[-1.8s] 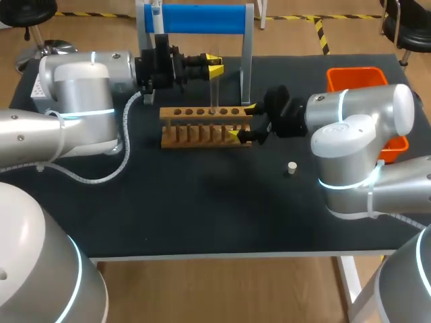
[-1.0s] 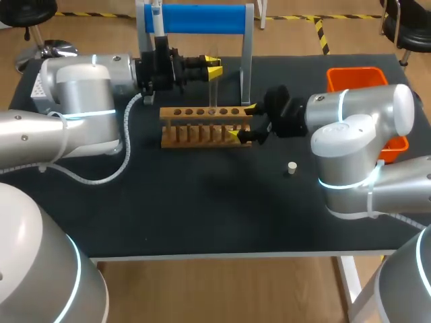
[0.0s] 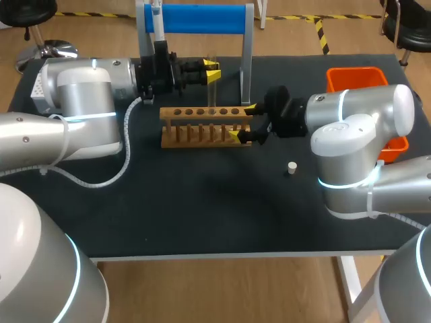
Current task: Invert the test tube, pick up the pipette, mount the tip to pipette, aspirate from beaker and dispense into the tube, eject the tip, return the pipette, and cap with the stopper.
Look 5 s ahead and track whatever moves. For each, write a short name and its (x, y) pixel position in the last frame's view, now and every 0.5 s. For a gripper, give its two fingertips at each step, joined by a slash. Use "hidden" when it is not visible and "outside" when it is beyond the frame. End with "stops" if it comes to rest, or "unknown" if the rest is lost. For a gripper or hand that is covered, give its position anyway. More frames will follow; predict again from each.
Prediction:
clear glass test tube: (211, 85) (211, 88) (211, 91) (211, 93) (211, 95) (211, 97) (211, 99) (212, 101) stops
robot's left gripper: (219, 66)/(220, 71) (221, 68)/(222, 73) (219, 72)/(221, 77) (219, 75)/(221, 80) (220, 78)/(221, 82) (219, 80)/(220, 85) (218, 82)/(220, 87) (218, 83)/(220, 89) (215, 75)/(221, 95) (200, 64)/(206, 85) (172, 61)/(179, 82)

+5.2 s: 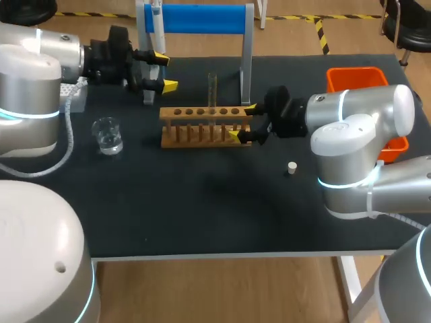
robot's left gripper: (169, 62)/(177, 83) (168, 61)/(176, 82) (103, 63)/(121, 77) (67, 70)/(90, 80) (64, 70)/(87, 79) (57, 71)/(81, 79) (35, 73)/(62, 81) (29, 74)/(57, 80) (37, 72)/(65, 75) (40, 71)/(66, 73) (51, 73)/(63, 73)

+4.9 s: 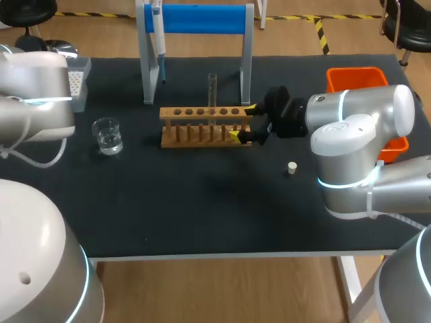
robot's left gripper: (50, 72)/(63, 73) (52, 73)/(64, 73) (54, 73)/(66, 74) (55, 72)/(66, 73) (56, 73)/(66, 74) (57, 74)/(67, 75) (57, 74)/(67, 75) (58, 74)/(66, 75) (61, 75)/(63, 75) (60, 73)/(62, 73) (58, 66)/(60, 66)

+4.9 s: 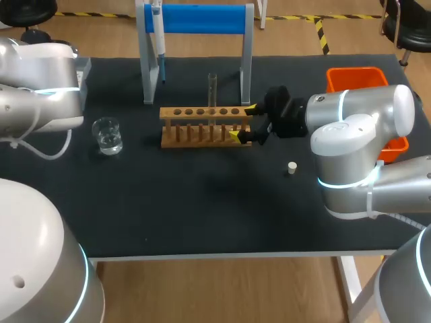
blue pipette tip: hidden hidden hidden hidden (131, 71) (127, 78) (125, 81) (142, 85) (169, 91) (196, 97) (207, 100)
robot's left gripper: (58, 67)/(60, 68) (56, 60)/(58, 60) (61, 50)/(63, 51) (102, 48)/(104, 49) (137, 63)/(138, 65) (134, 74)/(134, 76) (129, 71)/(128, 72) (145, 79)/(145, 81) (185, 81)/(185, 83) (207, 88)/(207, 90) (213, 91)/(213, 93)

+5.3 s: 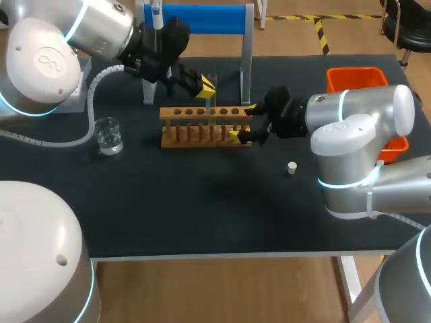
robot's right gripper: (229, 134)/(242, 113) (228, 132)/(241, 112) (229, 135)/(239, 111) (238, 143)/(241, 114) (238, 137)/(237, 108) (222, 130)/(219, 104) (212, 119)/(210, 101) (206, 113)/(204, 98) (200, 109)/(199, 95) (196, 106)/(195, 95) (194, 102)/(194, 100)

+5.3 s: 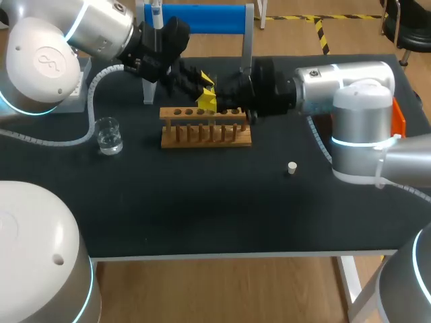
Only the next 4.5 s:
blue pipette tip: (208, 101) (237, 114) (277, 128) (299, 136) (301, 138) (304, 140) stops
robot's left gripper: (213, 87)/(214, 96) (211, 79)/(215, 105) (211, 79)/(215, 106) (211, 79)/(215, 106) (211, 79)/(215, 106) (211, 79)/(215, 106) (189, 70)/(199, 93) (159, 67)/(182, 84) (149, 64)/(179, 74) (145, 60)/(177, 67)
robot's right gripper: (195, 102)/(195, 100) (222, 117)/(222, 115) (267, 130)/(266, 128) (289, 140)/(289, 139) stops

